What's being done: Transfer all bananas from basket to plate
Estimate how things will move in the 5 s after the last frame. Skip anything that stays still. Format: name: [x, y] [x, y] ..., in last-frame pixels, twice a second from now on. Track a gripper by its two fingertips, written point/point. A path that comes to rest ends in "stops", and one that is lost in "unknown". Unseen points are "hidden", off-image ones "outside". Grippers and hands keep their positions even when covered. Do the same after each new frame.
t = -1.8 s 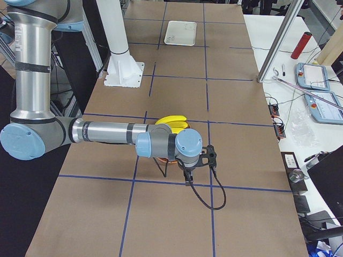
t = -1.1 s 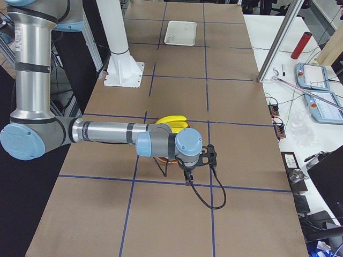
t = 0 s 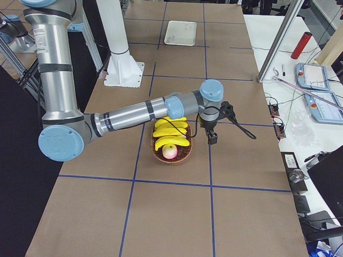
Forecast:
yellow banana: [170, 119] [170, 119] [170, 119] [170, 119] [170, 119] [171, 111] [172, 104] [176, 93] [186, 74] [197, 54] [200, 49]
robot's left gripper: outside outside outside outside outside outside outside outside outside [201, 9]/[204, 12] [199, 27]/[206, 28]
robot's right gripper: [202, 127]/[209, 143] [201, 103]/[208, 115] [187, 101]/[192, 110] [175, 109]/[181, 117] [173, 117]/[179, 123] [176, 118]/[179, 121] [179, 108]/[182, 111] [182, 91]/[184, 95] [194, 69]/[194, 74] [203, 52]/[202, 57] [202, 43]/[202, 48]

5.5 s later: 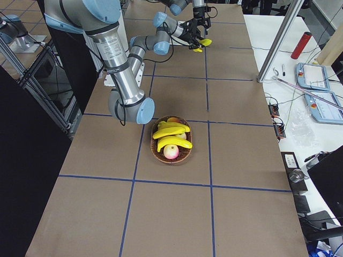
yellow banana: [202, 44] [201, 44] [200, 43] [200, 43] [201, 41] [202, 40] [200, 35] [196, 29] [190, 23] [185, 20] [185, 23]
robot's left gripper: [195, 37]/[206, 36] [192, 45]/[204, 43] [188, 49]/[200, 47] [187, 50]/[198, 49] [190, 51]/[195, 51] [192, 50]/[198, 49] [197, 43]/[202, 43] [193, 32]/[197, 33] [188, 21]/[189, 23] stops
robot's right gripper: [204, 41]/[204, 47] [202, 41]/[202, 46] [201, 40]/[201, 45] [201, 39]/[201, 45] [201, 39]/[201, 45] [199, 35]/[198, 48] [191, 33]/[191, 46] [189, 42]/[189, 54] [188, 62]/[187, 73] [188, 71]/[188, 82] [189, 71]/[189, 83]

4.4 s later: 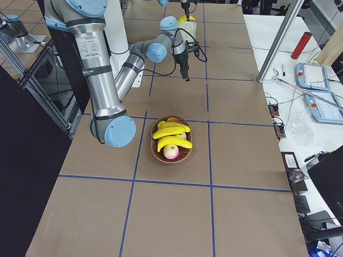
robot's right gripper: [188, 70]/[188, 81] [189, 72]/[189, 83] [189, 73]/[190, 84] [187, 90]/[190, 101] [183, 109]/[185, 120] [178, 120]/[181, 130] [177, 125]/[180, 134] [176, 128]/[180, 137] [176, 126]/[179, 135] [175, 128]/[178, 136] [176, 127]/[178, 132]

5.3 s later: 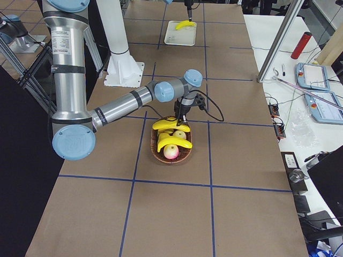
yellow banana: [170, 125] [181, 101] [191, 78] [197, 63] [201, 52] [201, 48] [201, 47] [202, 46] [201, 46] [203, 44] [206, 42]
robot's left gripper: [189, 18]/[190, 22] [190, 18]/[190, 23] [194, 25]/[197, 29] [193, 33]/[200, 36] [191, 39]/[202, 39] [194, 48]/[206, 46] [192, 52]/[205, 49] [189, 55]/[201, 52] [192, 56]/[199, 54] [196, 54]/[202, 52] [199, 51]/[205, 49]
robot's right gripper: [176, 120]/[178, 125] [178, 100]/[179, 105] [198, 75]/[199, 80] [206, 57]/[206, 62] [204, 47]/[204, 51] [204, 43]/[204, 47] [204, 41]/[204, 46] [204, 41]/[204, 46] [204, 41]/[204, 46] [201, 37]/[201, 47] [191, 34]/[192, 47]

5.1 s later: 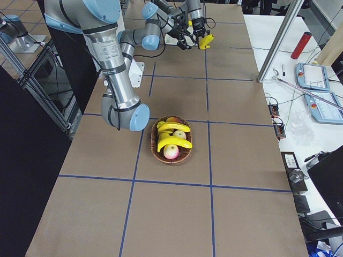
yellow banana: [206, 42] hidden hidden hidden hidden [182, 29] stops
robot's left gripper: [199, 50]/[205, 49] [195, 42]/[199, 42] [191, 32]/[193, 33] [189, 25]/[191, 27] [187, 28]/[188, 30] [186, 27]/[187, 31] [186, 25]/[186, 30] [185, 22]/[185, 28] [187, 20]/[187, 27] stops
robot's right gripper: [190, 36]/[191, 48] [193, 52]/[195, 64] [194, 76]/[196, 87] [192, 94]/[193, 106] [190, 101]/[191, 114] [190, 102]/[191, 114] [190, 102]/[191, 115] [187, 111]/[188, 124] [186, 125]/[187, 139] [186, 132]/[186, 146] [186, 137]/[185, 150]

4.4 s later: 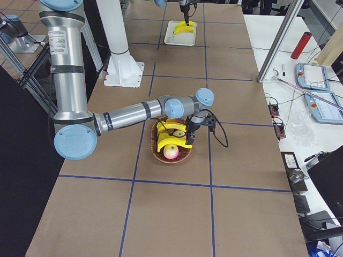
large curved yellow banana: [174, 141] [174, 141] [174, 141] [173, 141] [173, 137] [174, 131] [185, 105] [197, 77] [207, 52] [205, 48] [203, 43]
robot's left gripper: [187, 20]/[187, 27] [187, 20]/[187, 26] [187, 20]/[187, 26] [187, 20]/[187, 26] [187, 20]/[187, 26] [187, 20]/[187, 26] [188, 21]/[189, 28] [186, 26]/[189, 30] [186, 30]/[194, 32] [189, 35]/[200, 35] [193, 39]/[206, 36]
robot's right gripper: [186, 131]/[186, 144] [186, 137]/[185, 150] [185, 139]/[185, 151] [185, 140]/[184, 151] [185, 139]/[185, 146] [187, 130]/[187, 137] [195, 106]/[194, 113] [213, 66]/[213, 73] [218, 46]/[218, 52] [215, 38]/[214, 45] [211, 34]/[210, 40]

